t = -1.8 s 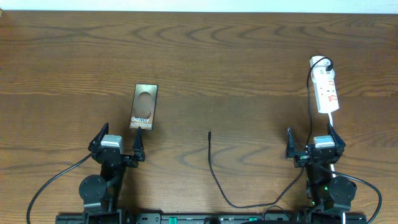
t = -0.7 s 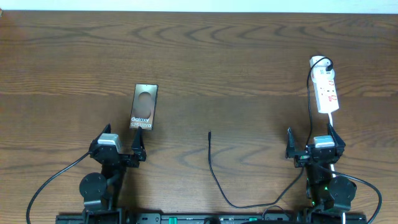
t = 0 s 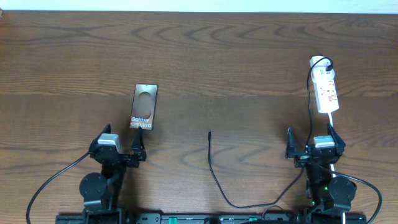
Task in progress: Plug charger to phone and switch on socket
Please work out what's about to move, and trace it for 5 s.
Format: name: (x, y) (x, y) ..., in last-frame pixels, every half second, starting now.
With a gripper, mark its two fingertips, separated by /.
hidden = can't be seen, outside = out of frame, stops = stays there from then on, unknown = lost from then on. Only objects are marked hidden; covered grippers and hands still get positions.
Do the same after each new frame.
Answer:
robot's left gripper: (112, 127)/(140, 129) (112, 127)/(140, 129) (112, 127)/(140, 129) (112, 127)/(140, 129) (112, 127)/(140, 129) (112, 126)/(141, 129) (114, 124)/(143, 129) (114, 111)/(141, 111) (119, 105)/(144, 101) (119, 105)/(146, 101) (107, 93)/(138, 90)

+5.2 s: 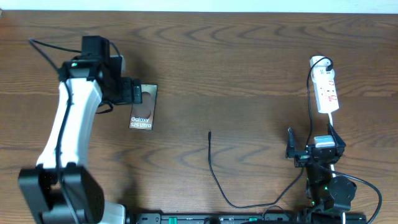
robot's left gripper: (110, 99)/(140, 97) (123, 103)/(152, 103) (125, 103)/(153, 104) (133, 103)/(160, 104) (133, 107)/(159, 108) (132, 109)/(158, 110) stops

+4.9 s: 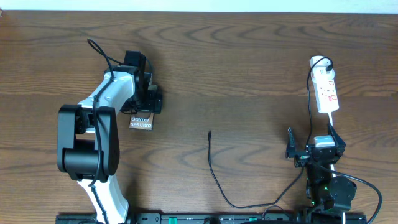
Galaxy smartphone: (144, 106) (144, 106) (143, 107) (142, 107) (142, 107) (142, 107) (142, 107) (142, 104) (145, 98) (155, 93) (166, 93)
robot's left gripper: (130, 110)/(157, 112) (130, 110)/(157, 112) (132, 110)/(155, 112) (133, 110)/(154, 112) (134, 110)/(153, 112) (134, 110)/(153, 112) (134, 110)/(153, 112) (134, 110)/(153, 112) (134, 97)/(154, 98) (148, 95)/(167, 96) (158, 98)/(176, 97)

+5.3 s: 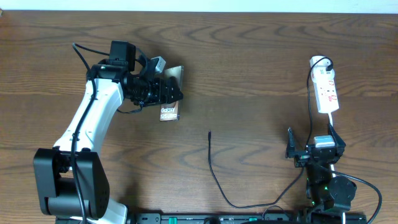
Galaxy smartphone: (172, 93) (176, 95) (187, 95) (189, 97) (191, 97) (189, 97) (186, 98) (185, 98) (180, 99) (172, 99) (174, 101)
robot's left gripper: (165, 98)/(182, 96) (171, 102)/(185, 91) (184, 104)/(193, 86) (188, 106)/(194, 83) (191, 106)/(195, 82) (190, 106)/(194, 82) (185, 107)/(191, 84) (184, 107)/(190, 84) (183, 107)/(190, 85) (174, 108)/(181, 86) (172, 111)/(180, 91)
robot's right gripper: (291, 128)/(327, 124) (291, 128)/(327, 124) (291, 128)/(327, 124) (291, 128)/(327, 124) (291, 128)/(327, 124) (291, 128)/(327, 124) (291, 128)/(327, 124) (284, 129)/(319, 120) (265, 100)/(286, 82) (247, 91)/(247, 88) (209, 95)/(220, 96)

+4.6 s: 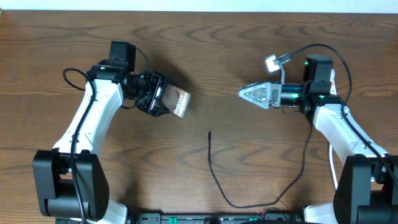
Galaxy smartphone: (170, 99) (175, 102) (174, 103) (182, 106) (184, 106) (184, 107) stops
robot's left gripper: (170, 108)/(178, 87) (172, 112)/(180, 91) (174, 113)/(179, 92) (182, 116)/(188, 94) (184, 117)/(190, 95) (184, 117)/(190, 95) (185, 117)/(192, 96) (185, 117)/(192, 96) (188, 117)/(195, 96) stops
robot's right gripper: (239, 93)/(241, 90) (203, 96)/(216, 98) (187, 100)/(206, 105) (185, 101)/(203, 106) (185, 103)/(198, 107) (184, 105)/(197, 107) (187, 106)/(194, 107) (189, 106)/(194, 107) (190, 106)/(194, 107) stops

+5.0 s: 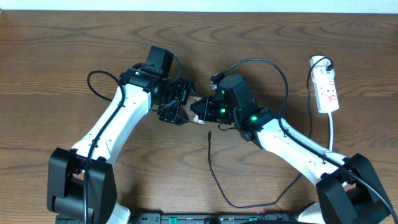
Galaxy smartphone: (187, 108) (201, 101) (219, 84) (230, 56) (217, 44) (194, 47) (190, 48) (190, 48) (189, 47) (187, 48) (183, 48)
robot's left gripper: (188, 119)/(195, 94) (184, 117)/(196, 92) (177, 90)/(190, 68) (180, 51)/(189, 30) (173, 43)/(179, 19) (171, 39)/(177, 16) (171, 38)/(177, 15) (171, 38)/(177, 15) (171, 34)/(176, 19) (171, 32)/(174, 20) (171, 29)/(173, 23)
robot's right gripper: (193, 107)/(193, 107) (202, 102)/(202, 102) (229, 87)/(229, 87) (240, 51)/(240, 52) (225, 46)/(225, 46) (203, 49)/(203, 50) (197, 51)/(197, 51) (198, 49)/(198, 50) (198, 49)/(198, 49) (191, 53)/(191, 53) (191, 52)/(191, 52)

